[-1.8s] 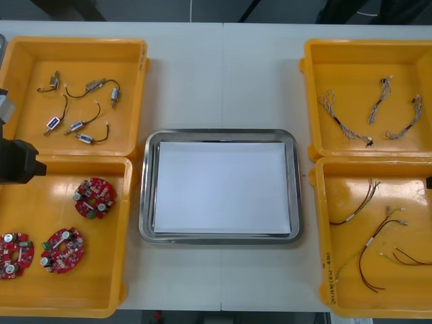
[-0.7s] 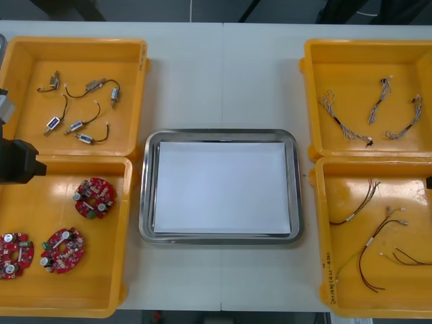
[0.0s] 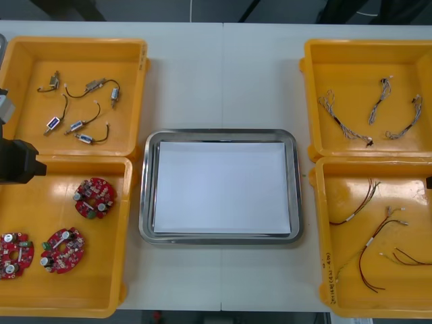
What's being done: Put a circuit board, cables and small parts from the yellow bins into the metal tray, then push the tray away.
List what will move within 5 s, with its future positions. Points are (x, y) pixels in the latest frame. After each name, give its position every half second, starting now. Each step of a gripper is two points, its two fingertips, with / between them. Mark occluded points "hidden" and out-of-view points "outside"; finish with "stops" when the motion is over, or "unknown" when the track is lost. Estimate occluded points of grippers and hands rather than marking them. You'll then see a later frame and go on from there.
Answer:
robot's left gripper: (42, 172)/(16, 173) (42, 172)/(16, 173) (42, 172)/(16, 173) (42, 172)/(16, 173) (41, 176)/(16, 177) (34, 180)/(9, 177) (24, 203)/(3, 192) (11, 224)/outside outside (4, 247)/outside (11, 244)/(7, 223)
robot's right gripper: (428, 185)/outside (428, 185)/outside (428, 185)/outside (428, 185)/outside (428, 185)/outside (431, 184)/outside outside outside outside (428, 243)/outside outside

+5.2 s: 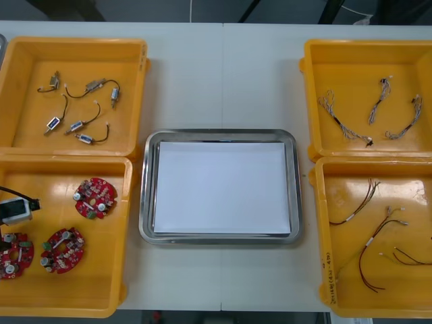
red circuit board: (13, 256) (13, 256) (13, 256) (13, 257) (14, 258) (14, 257) (6, 234) (20, 218) (43, 201) (87, 185) (138, 185)
robot's left gripper: (10, 245)/(6, 223) (11, 243)/(7, 222) (11, 242)/(7, 221) (13, 246)/(10, 225) (14, 243)/(13, 237) (14, 242)/(13, 236) (3, 220)/(2, 214) (15, 206)/(11, 201) (35, 188)/(30, 183) (73, 173)/(67, 169) (131, 176)/(125, 173)
robot's right gripper: outside (428, 245)/outside (424, 249)/outside (418, 251)/outside (421, 254)/outside (418, 252)/outside (425, 261)/(425, 262) (426, 265)/(426, 265) outside outside outside

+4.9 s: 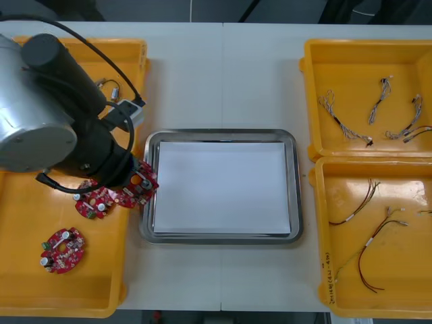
red circuit board: (132, 183) (158, 194) (171, 201) (175, 206) stops
red, black and yellow cable: hidden (423, 162) (421, 163) (419, 164) (417, 165) (417, 165) (409, 163) (389, 158) (333, 158) (277, 167) (269, 181)
robot's left gripper: (121, 173)/(115, 170) (152, 188)/(146, 185) (161, 194)/(155, 192) (165, 199)/(159, 197) (172, 202)/(158, 196) (177, 202)/(157, 194) (167, 180)/(145, 174) (120, 154)/(95, 151) (75, 133)/(50, 129) (43, 122)/(19, 120) (37, 95)/(14, 98)
robot's right gripper: outside outside (428, 177)/(429, 177) outside outside outside outside (403, 163)/(403, 163) (339, 156)/(339, 156) (283, 163)/(283, 162) (273, 175)/(273, 174)

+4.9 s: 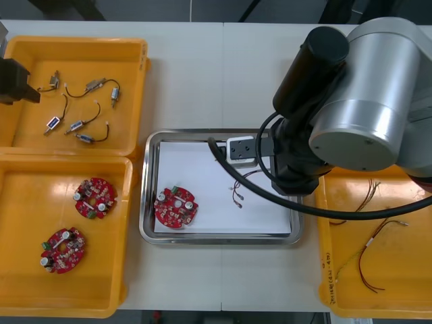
red, black and yellow cable: (271, 179) (260, 187) (248, 196) (248, 199) (253, 191) stops
robot's left gripper: (37, 101)/(14, 103) (44, 80)/(22, 82) (41, 61)/(19, 62) (57, 66)/(37, 68) (62, 74)/(42, 74) (67, 80)/(47, 79) (65, 81)/(46, 81) (68, 84)/(49, 83) (68, 86)/(52, 86) (64, 86)/(58, 86) (60, 74)/(54, 74)
robot's right gripper: (276, 170)/(276, 169) (259, 187)/(259, 186) (252, 191)/(252, 190) (250, 194)/(250, 194) (252, 198)/(251, 180) (257, 203)/(256, 181) (253, 207)/(251, 184) (257, 175)/(259, 151) (285, 125)/(295, 102) (333, 87)/(351, 65) (385, 72)/(410, 57)

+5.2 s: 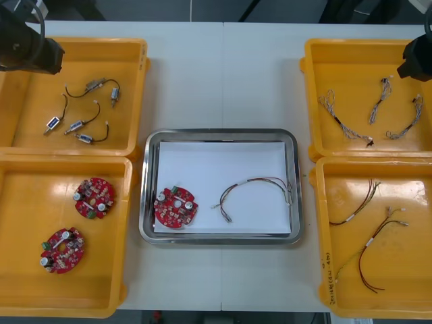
robot's left gripper: (58, 70)/(52, 70) (62, 65)/(56, 63) (85, 67)/(78, 67) (132, 92)/(126, 91) (168, 132)/(162, 131) (174, 160)/(168, 159) (180, 164)/(166, 161) (187, 161)/(166, 158) (173, 142)/(149, 140) (121, 111)/(96, 111) (69, 107)/(45, 106)
robot's right gripper: (400, 75)/(425, 63) (420, 80)/outside (427, 92)/outside (419, 99)/outside (415, 103)/outside (408, 117)/(428, 129) (397, 126)/(413, 140) (397, 124)/(414, 137) (397, 127)/(413, 141) (393, 128)/(407, 142) (399, 135)/(399, 135)

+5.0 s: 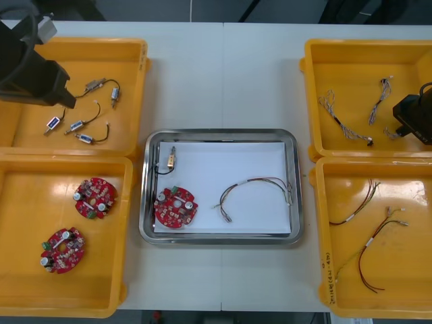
grey twisted cable bundle: (407, 123) (408, 115) (400, 97) (372, 83) (343, 69) (305, 88) (268, 116) (241, 139) (231, 152) (235, 157) (239, 161)
small metal solenoid with wire: (55, 120) (55, 120) (55, 120) (55, 120) (55, 120) (55, 122) (45, 113) (34, 97) (39, 88) (57, 84) (77, 82)
robot's left gripper: (71, 106)/(47, 105) (46, 121)/(28, 111) (33, 128)/(18, 115) (53, 127)/(38, 116) (64, 134)/(50, 123) (61, 128)/(57, 125) (52, 121)/(48, 118) (36, 108)/(31, 104) (39, 97)/(32, 93) (54, 89)/(47, 86) (85, 89)/(77, 87)
robot's right gripper: (399, 135)/(399, 135) (402, 128)/(402, 128) (413, 100)/(413, 100) (393, 79)/(393, 79) (351, 77)/(351, 77) (313, 94)/(313, 94) (278, 122)/(278, 121) (260, 140)/(260, 140) (244, 148)/(244, 147) (243, 148)/(243, 148) (254, 154)/(254, 154)

